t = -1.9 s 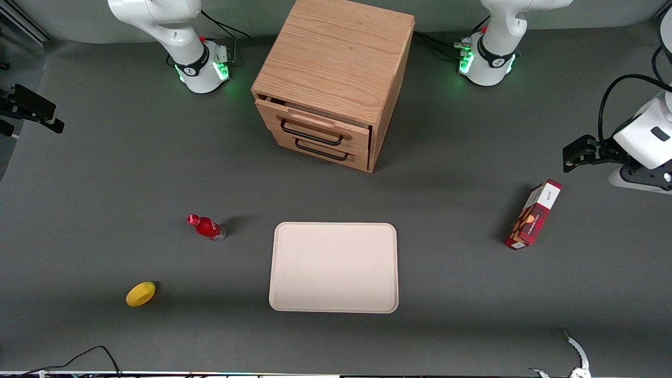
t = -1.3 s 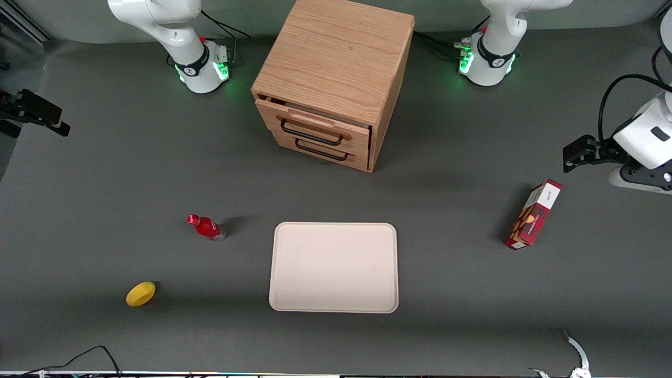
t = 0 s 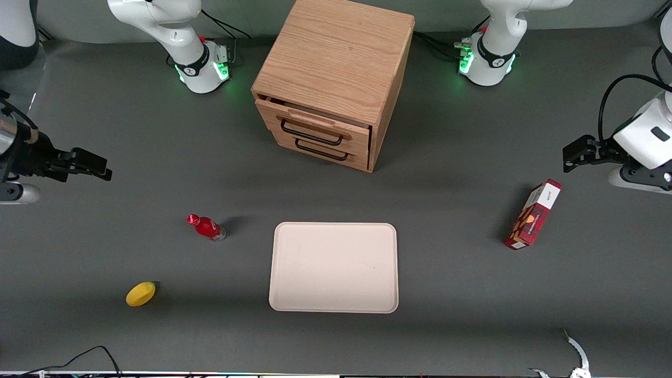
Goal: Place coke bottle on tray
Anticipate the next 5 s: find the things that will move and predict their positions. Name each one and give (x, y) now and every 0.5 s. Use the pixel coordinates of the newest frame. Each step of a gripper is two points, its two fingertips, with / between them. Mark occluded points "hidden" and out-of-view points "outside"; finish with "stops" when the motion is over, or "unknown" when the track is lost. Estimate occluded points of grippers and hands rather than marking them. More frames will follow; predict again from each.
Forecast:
red coke bottle: (207, 227) (207, 227) (207, 227) (207, 227) (207, 227) (207, 227) (207, 227) (206, 227) (198, 225) (191, 224) (179, 219)
gripper: (69, 178)/(110, 177) (111, 200)/(147, 202) (146, 214)/(181, 214) (161, 218)/(194, 218) (172, 219)/(204, 218) (181, 217)/(210, 216) (179, 218)/(207, 217) (183, 219)/(201, 218) (189, 219)/(199, 218) (185, 218)/(195, 218) (158, 208)/(170, 208)

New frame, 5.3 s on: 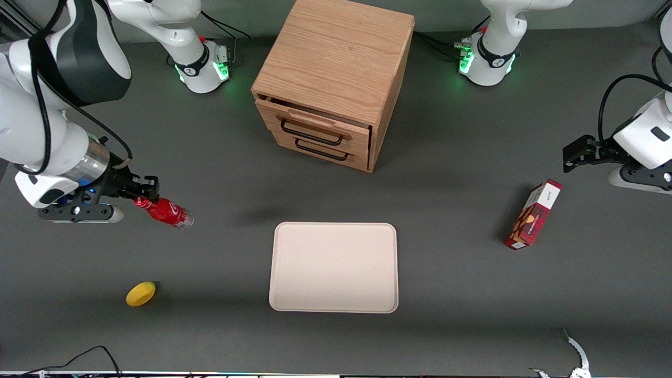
red coke bottle: (165, 211) (208, 212) (250, 215) (268, 240) (277, 260) (286, 277) (289, 281) stops
gripper: (144, 199)/(156, 199) (178, 193)/(190, 193) (236, 205)/(248, 204) (255, 234)/(267, 233) (261, 252)/(273, 250) (269, 268)/(280, 266) (272, 271)/(283, 268) (271, 272)/(282, 269) (267, 273)/(288, 268) (260, 274)/(292, 266) (260, 274)/(293, 267)

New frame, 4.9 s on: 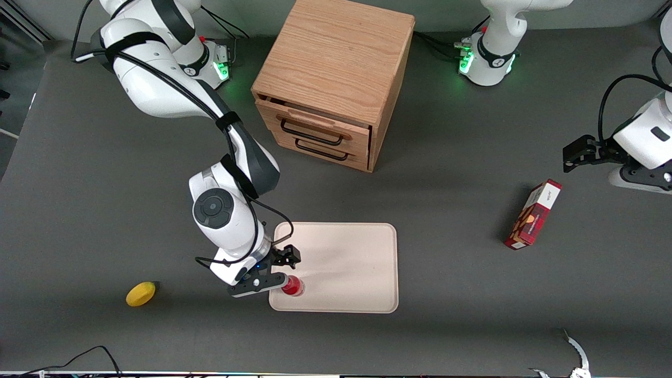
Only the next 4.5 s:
gripper: (260, 274)/(293, 267) (251, 274)/(285, 267) (187, 256)/(225, 253) (111, 218)/(151, 218) (62, 192)/(101, 196) (32, 161)/(75, 164) (26, 143)/(72, 146) (16, 135)/(61, 136) (26, 158)/(69, 158) (26, 160)/(70, 161)

